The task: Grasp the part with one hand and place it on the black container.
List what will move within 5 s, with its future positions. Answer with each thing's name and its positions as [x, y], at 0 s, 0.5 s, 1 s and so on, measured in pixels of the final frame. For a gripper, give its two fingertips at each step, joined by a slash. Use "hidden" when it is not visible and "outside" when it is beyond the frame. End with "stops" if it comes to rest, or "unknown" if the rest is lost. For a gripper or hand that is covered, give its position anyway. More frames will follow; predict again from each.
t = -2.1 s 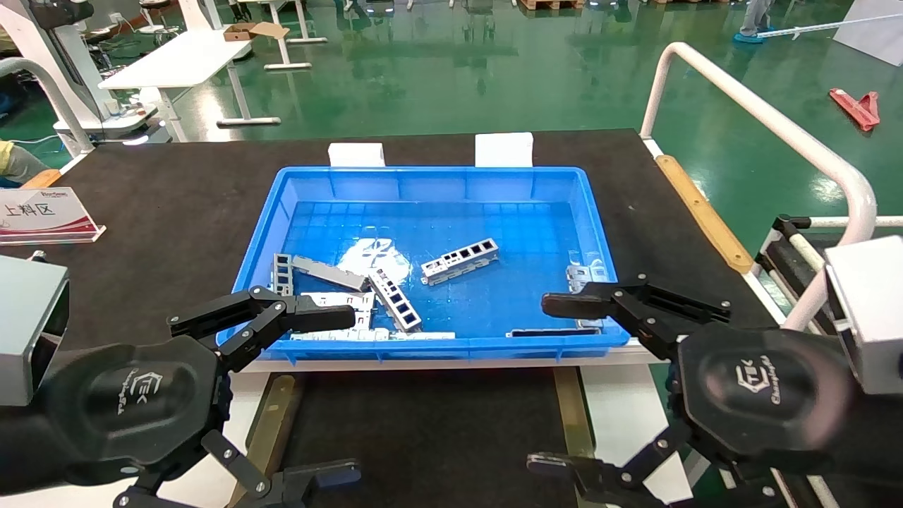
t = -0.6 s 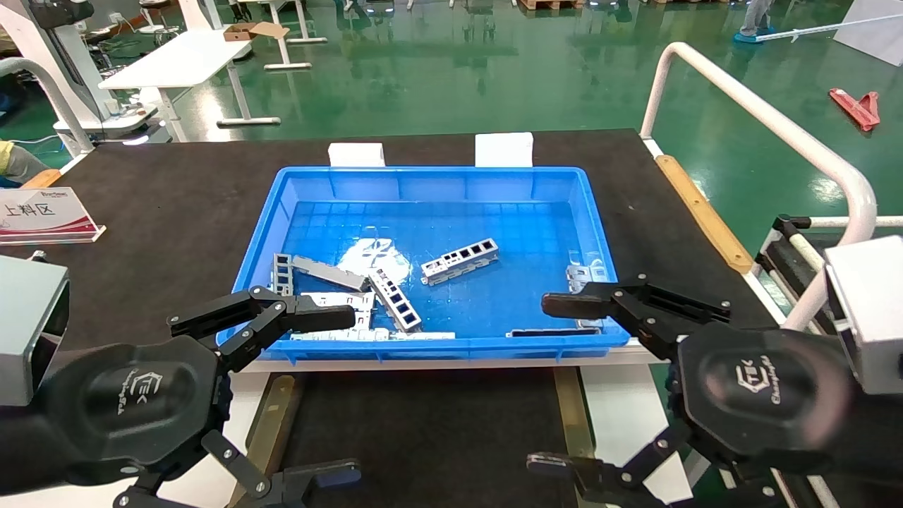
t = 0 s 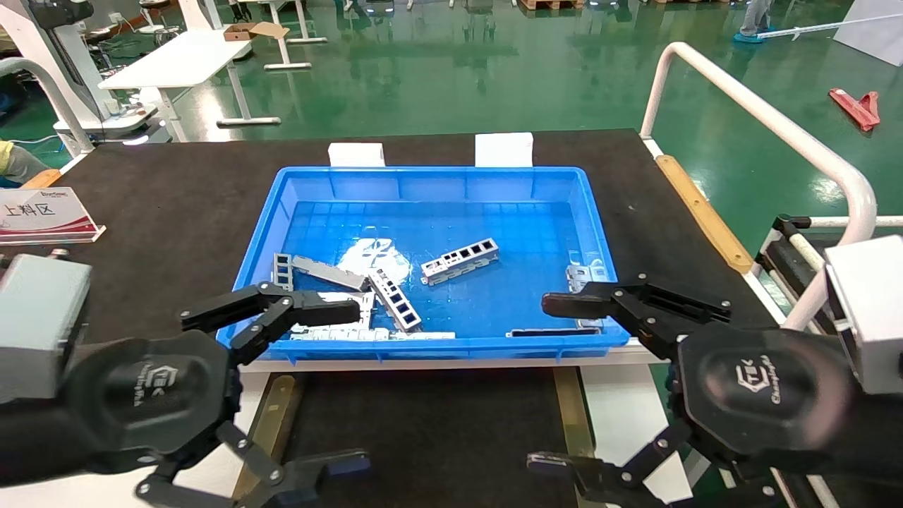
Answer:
grey metal bracket with square holes: [460, 261] [460, 261] [460, 261] [460, 261] [460, 261] [460, 261] [460, 261] [462, 261] [470, 263] [479, 258] [488, 223]
robot's left gripper: [350, 440]/[345, 324] [394, 375]/[377, 291] [441, 307]/[417, 249] [466, 274]/[437, 229] [469, 274]/[437, 235] [471, 287]/[439, 249] [464, 282]/[430, 247] [464, 289]/[434, 259] [463, 289]/[444, 270] [467, 275]/[458, 268] [463, 236]/[455, 230]
robot's right gripper: [542, 464]/[542, 303] [542, 464]/[542, 303] [542, 464]/[542, 303] [542, 464]/[542, 303] [542, 464]/[542, 303] [542, 464]/[542, 303] [542, 463]/[542, 303] [534, 451]/[535, 310] [518, 419]/[521, 331] [511, 386]/[512, 359] [511, 376]/[511, 368]

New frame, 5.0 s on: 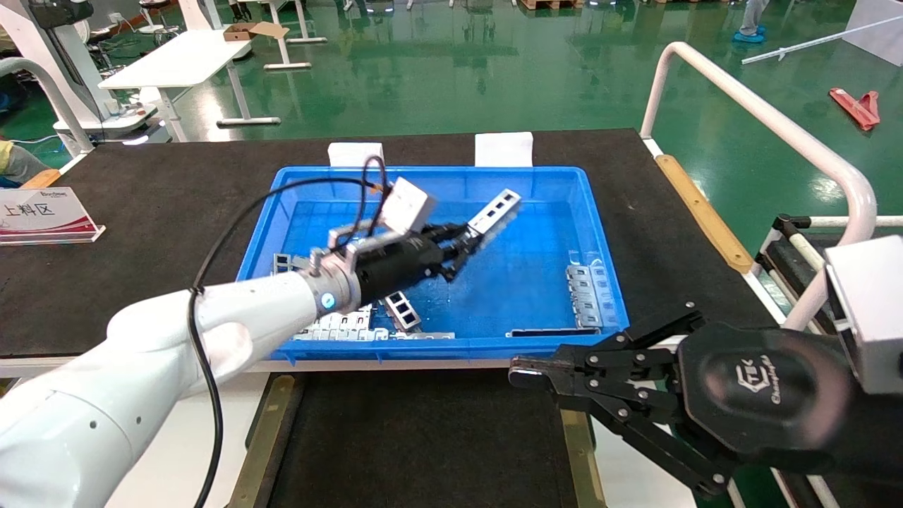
grey metal bracket with square holes: [488, 223] [473, 206] [512, 253] [499, 368] [481, 473] [450, 461] [429, 423] [431, 413] [439, 416] [447, 419] [447, 419]
robot's left gripper: [463, 236]/[455, 230] [460, 226]/[452, 220] [474, 275]/[468, 265] [453, 387]/[449, 374] [442, 491]/[436, 479] [431, 480]/[423, 474] [420, 441]/[411, 440] [425, 430]/[417, 431] [433, 432]/[424, 434] [441, 427]/[425, 429] [440, 449]/[410, 438]
robot's right gripper: [511, 376]/[511, 368] [511, 376]/[511, 368] [511, 376]/[511, 368] [511, 376]/[511, 368] [511, 376]/[511, 368] [511, 376]/[511, 368] [511, 376]/[511, 368] [511, 376]/[511, 368] [511, 376]/[511, 368] [511, 388]/[512, 357] [520, 423]/[522, 328]

